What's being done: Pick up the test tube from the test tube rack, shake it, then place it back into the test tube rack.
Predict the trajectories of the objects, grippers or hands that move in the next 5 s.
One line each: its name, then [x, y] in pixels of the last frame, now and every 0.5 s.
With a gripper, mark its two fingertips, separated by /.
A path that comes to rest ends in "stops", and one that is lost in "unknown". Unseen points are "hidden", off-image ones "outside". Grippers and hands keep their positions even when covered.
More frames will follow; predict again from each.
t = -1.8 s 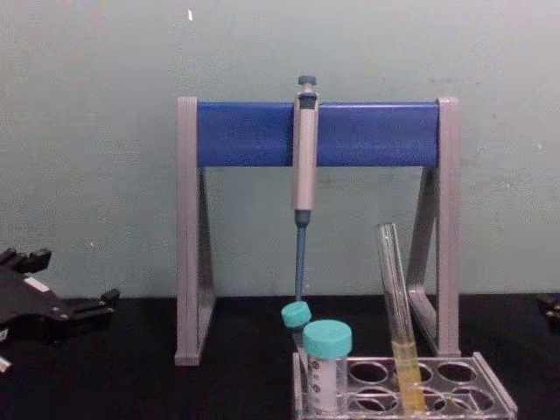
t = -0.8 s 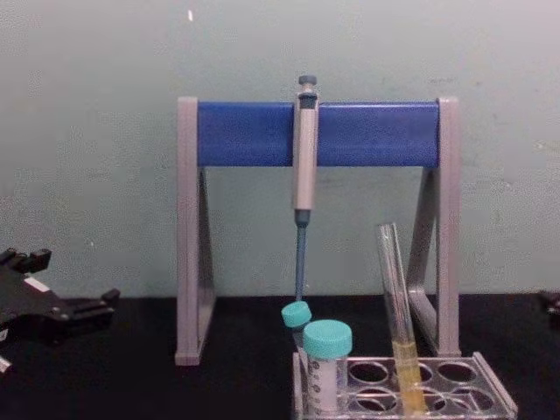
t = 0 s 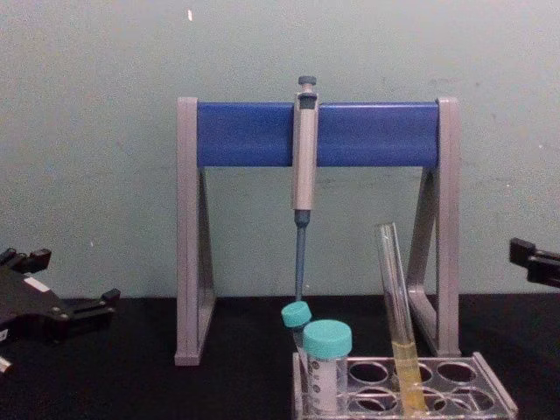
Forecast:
glass test tube with yellow liquid: [402, 328] [402, 328] [402, 328] [402, 328] [402, 328] [402, 328] [402, 328] [405, 326] [409, 321] [419, 288] [438, 226]
robot's right gripper: [516, 249]/outside [450, 271]/[502, 231] [404, 292]/[453, 254] [368, 293]/[420, 261] [366, 294]/[419, 264] [366, 294]/[418, 264] [373, 288]/[409, 268] [387, 281]/[400, 274] [387, 281]/[400, 274] [402, 235]/[415, 230] [448, 107]/[462, 105]

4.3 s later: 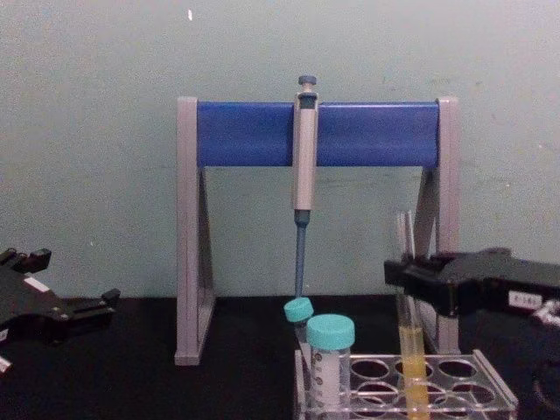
glass test tube with yellow liquid: [410, 318] [429, 255] [448, 192] [458, 154] [458, 156] [479, 170] [500, 184] [480, 164] [454, 188] [500, 212] [469, 168]
robot's right gripper: [392, 269]/[405, 262] [423, 167]/[436, 164] [453, 103]/[468, 100] [453, 107]/[468, 103] [439, 103]/[453, 99] [431, 132]/[441, 130] [481, 153]/[493, 144] [462, 112]/[477, 105] [432, 129]/[443, 128] [483, 161]/[494, 155] [454, 126]/[468, 118]

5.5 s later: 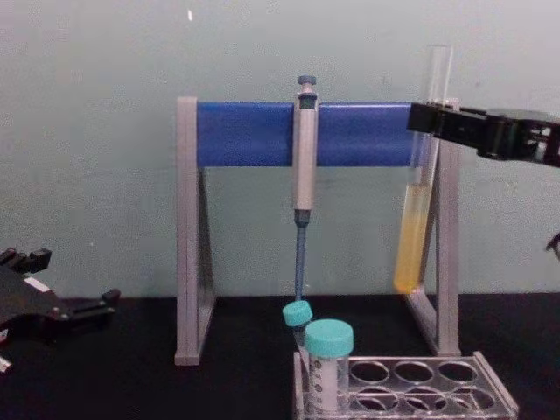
glass test tube with yellow liquid: [423, 171] [480, 191] [484, 173] [455, 155] [446, 174] [437, 206] [428, 237] [418, 265] [411, 290] [408, 311] [406, 320]
robot's right gripper: [415, 115]/[426, 114] [472, 157]/[481, 152] [475, 117]/[489, 111] [446, 101]/[457, 100] [442, 109]/[454, 106] [433, 125]/[444, 122] [419, 185]/[430, 179] [404, 213]/[415, 206] [395, 242]/[406, 235] [391, 263]/[401, 255] [388, 276]/[398, 268]

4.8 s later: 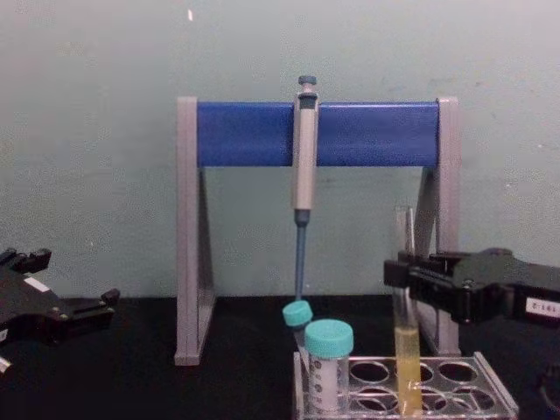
glass test tube with yellow liquid: [407, 316] [405, 326] [404, 330] stops
robot's right gripper: [389, 270]/[399, 262] [387, 282]/[397, 274] [386, 288]/[396, 280] [386, 289]/[396, 281] [381, 292]/[397, 279] [370, 300]/[406, 271] [369, 302]/[410, 269] [399, 208]/[444, 185] [484, 192]/[556, 173] [502, 308]/outside [501, 319]/outside

